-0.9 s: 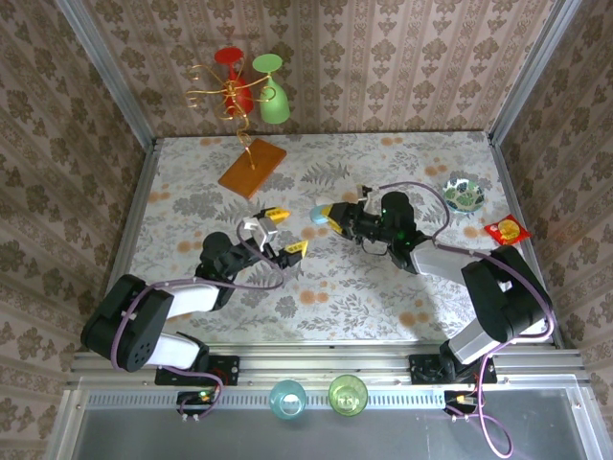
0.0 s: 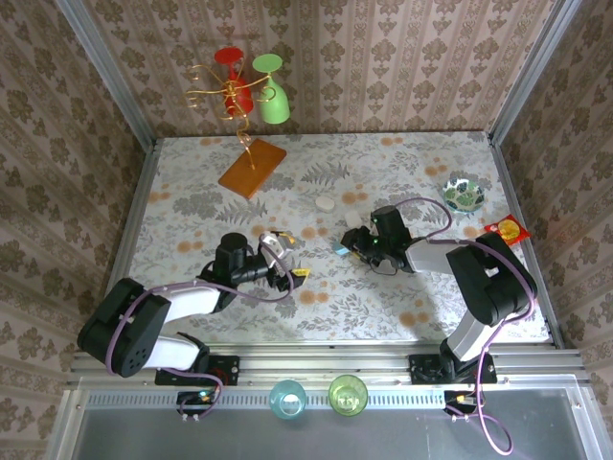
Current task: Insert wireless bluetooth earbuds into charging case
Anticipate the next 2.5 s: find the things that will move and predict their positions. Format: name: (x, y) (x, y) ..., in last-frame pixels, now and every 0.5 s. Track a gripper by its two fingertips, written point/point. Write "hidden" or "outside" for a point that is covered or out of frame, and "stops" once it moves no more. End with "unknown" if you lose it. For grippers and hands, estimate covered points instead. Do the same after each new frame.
robot's left gripper: (295, 241)/(310, 268) (259, 206)/(287, 228) (202, 212)/(237, 219) (190, 219)/(222, 222) stops
robot's right gripper: (342, 241)/(350, 248) (360, 217)/(388, 223) (413, 216)/(448, 216) (411, 214)/(444, 214) stops

